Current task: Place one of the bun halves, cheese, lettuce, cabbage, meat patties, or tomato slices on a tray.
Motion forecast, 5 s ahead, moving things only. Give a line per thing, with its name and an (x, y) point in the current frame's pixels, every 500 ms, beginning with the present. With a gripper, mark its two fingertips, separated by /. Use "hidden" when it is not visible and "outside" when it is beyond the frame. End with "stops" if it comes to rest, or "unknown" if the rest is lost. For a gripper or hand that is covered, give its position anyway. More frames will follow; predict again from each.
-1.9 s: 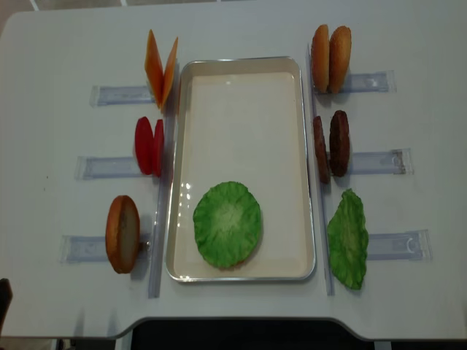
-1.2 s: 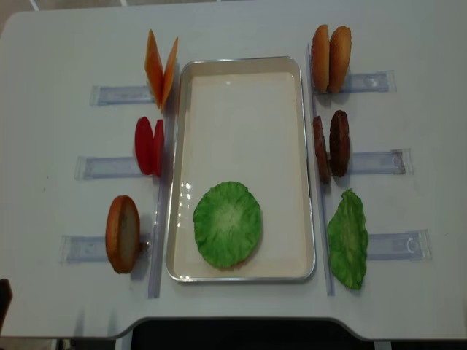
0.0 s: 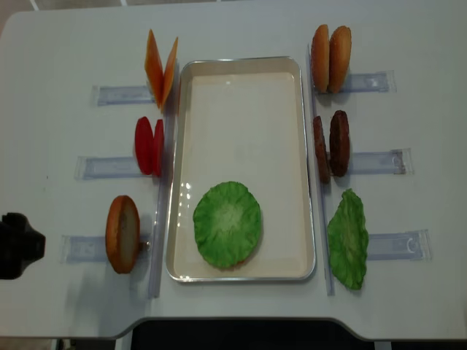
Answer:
black robot gripper: (18, 276)/(42, 255) (25, 207)/(56, 198) (36, 148)/(70, 148) (53, 122)/(85, 121) (78, 124)/(110, 120) (123, 131)/(155, 129) (137, 136)/(169, 135) (141, 148)/(171, 147) (144, 151)/(169, 151) (152, 147)/(161, 147) (152, 147)/(161, 147)

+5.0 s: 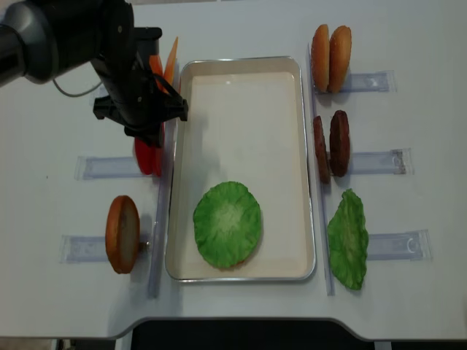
red tomato slice: (158, 147) (169, 131) (206, 149) (223, 170) (226, 191) (229, 212) (229, 221) (226, 221) (222, 224) (217, 228) (217, 228)
black robot gripper: (152, 147)/(161, 147) (162, 132)/(168, 130) (197, 150)/(203, 146) (213, 170)/(218, 165) (216, 190)/(221, 185) (218, 211)/(224, 206) (218, 219)/(223, 215) (215, 220)/(220, 217) (203, 223)/(215, 221) (186, 221)/(201, 220) (177, 181)/(197, 181)

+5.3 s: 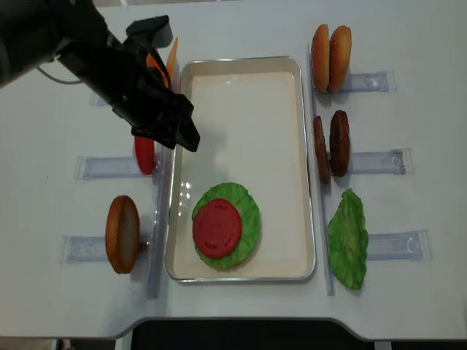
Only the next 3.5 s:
black robot gripper: (173, 149)/(196, 150) (115, 131)/(140, 134) (70, 153)/(94, 154) (35, 180)/(56, 179) (0, 207)/(18, 204) (7, 281)/(19, 253) (12, 326)/(19, 283) outside

